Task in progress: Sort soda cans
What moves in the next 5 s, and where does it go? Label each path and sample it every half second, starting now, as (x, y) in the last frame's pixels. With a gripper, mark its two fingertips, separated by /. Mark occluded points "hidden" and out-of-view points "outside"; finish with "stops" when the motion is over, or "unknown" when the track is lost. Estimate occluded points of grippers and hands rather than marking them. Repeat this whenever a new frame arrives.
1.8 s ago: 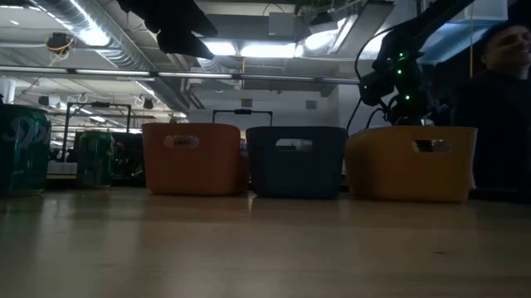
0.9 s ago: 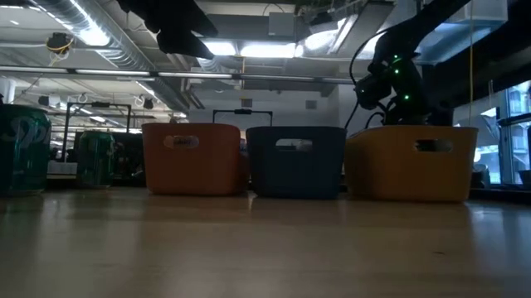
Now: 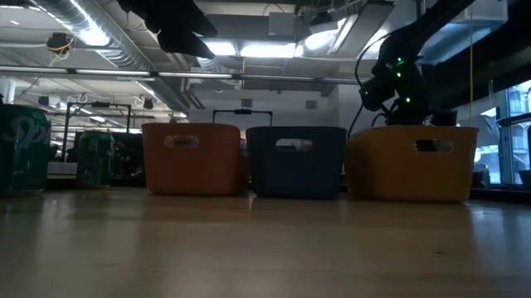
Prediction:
red and silver soda can: hidden hidden hidden (433, 134) (415, 106) (344, 94) (297, 109) (309, 147) (309, 157) hidden hidden
robot's right gripper: (434, 157)/(453, 146) (435, 164)/(452, 153) (439, 161)/(452, 151) (428, 130)/(444, 124) (413, 99)/(430, 95) (338, 77)/(352, 80) (298, 102)/(307, 102) (313, 144)/(318, 139) (316, 153)/(320, 147) (314, 151)/(319, 144) (309, 107)/(314, 105)

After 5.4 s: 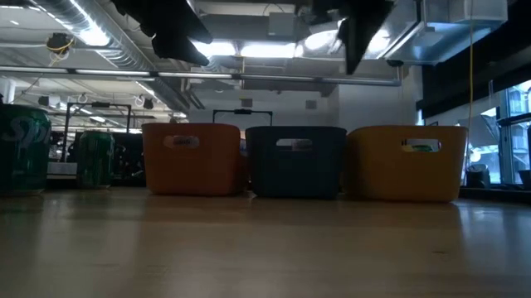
robot's left gripper: (208, 63)/(211, 43) (209, 62)/(211, 43) (214, 58)/(215, 39) (216, 65)/(219, 47) (219, 77)/(221, 63) (219, 77)/(221, 63) (220, 77)/(221, 63) (219, 78)/(220, 64) (211, 82)/(209, 68) (197, 75)/(192, 59) (191, 57)/(187, 35)
robot's right gripper: (358, 64)/(351, 75) (499, 38)/(462, 66) outside outside outside outside outside outside outside/(529, 23) (341, 31)/(342, 39) (289, 79)/(297, 78)

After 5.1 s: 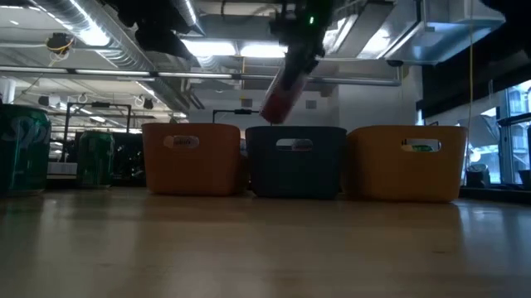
red and silver soda can: (284, 96) hidden hidden hidden (292, 155) stops
robot's left gripper: (192, 56)/(189, 33) (193, 55)/(191, 31) (196, 50)/(195, 26) (197, 50)/(195, 26) (196, 51)/(194, 27) (196, 51)/(194, 26) (203, 34)/(196, 8) (93, 25)/outside outside outside outside
robot's right gripper: (288, 89)/(295, 88) (288, 132)/(294, 127) (289, 155)/(293, 149) (283, 157)/(289, 149) (282, 143)/(288, 136) (290, 70)/(291, 77) (309, 72)/(304, 83) (352, 97)/(350, 98) (331, 78)/(334, 89) (321, 59)/(329, 78) (322, 69)/(329, 85)

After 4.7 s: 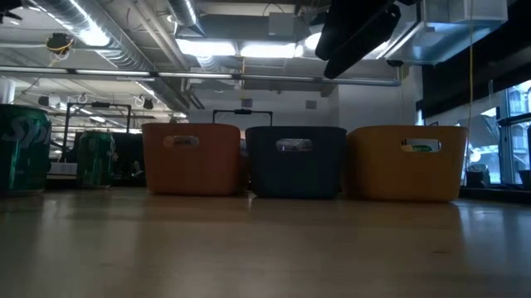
red and silver soda can: hidden hidden hidden hidden hidden hidden hidden (154, 46) (222, 61) hidden hidden
robot's left gripper: outside outside outside outside outside outside outside (119, 79)/(96, 43) (238, 65)/(245, 50) (265, 117)/(275, 114) (272, 157)/(284, 157)
robot's right gripper: (322, 59)/(329, 78) (325, 84)/(331, 96) (325, 95)/(330, 103) (322, 95)/(328, 101) (321, 94)/(328, 101) (323, 94)/(328, 100) (355, 80)/(352, 82) (369, 28)/(365, 34) (377, 28)/(379, 31) (374, 37)/(379, 39) (371, 35)/(377, 38)

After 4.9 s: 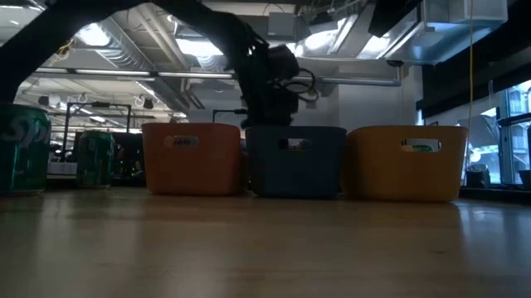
robot's left gripper: (272, 153)/(284, 153) (271, 163)/(284, 164) (272, 162)/(285, 163) (263, 164)/(273, 165) (257, 143)/(265, 145) (255, 163)/(262, 164) (265, 165)/(274, 166) (264, 133)/(272, 131) (238, 100)/(244, 95) (223, 117)/(230, 114) (219, 132)/(228, 129)
robot's right gripper: (371, 35)/(377, 38) (371, 35)/(377, 38) (375, 51)/(380, 50) (380, 61)/(383, 57) (373, 58)/(377, 55) (371, 56)/(374, 55) (369, 55)/(373, 54) (367, 55)/(371, 52) (366, 73)/(383, 66) (379, 98)/(398, 88) (390, 123)/(412, 119)

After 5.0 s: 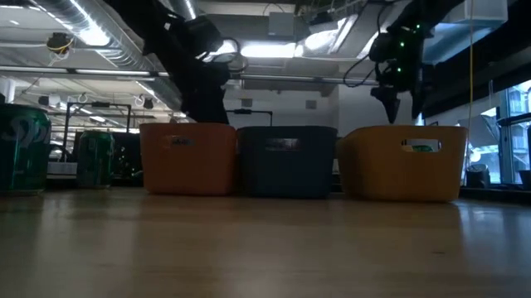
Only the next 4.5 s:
robot's right gripper: (390, 123)/(412, 119) (413, 140)/(421, 132) (417, 148)/(422, 139) (417, 149)/(421, 140) (423, 161)/(420, 148) (423, 162)/(420, 152) (420, 160)/(416, 148) (426, 159)/(421, 147) (435, 165)/(429, 156) (437, 163)/(431, 155)

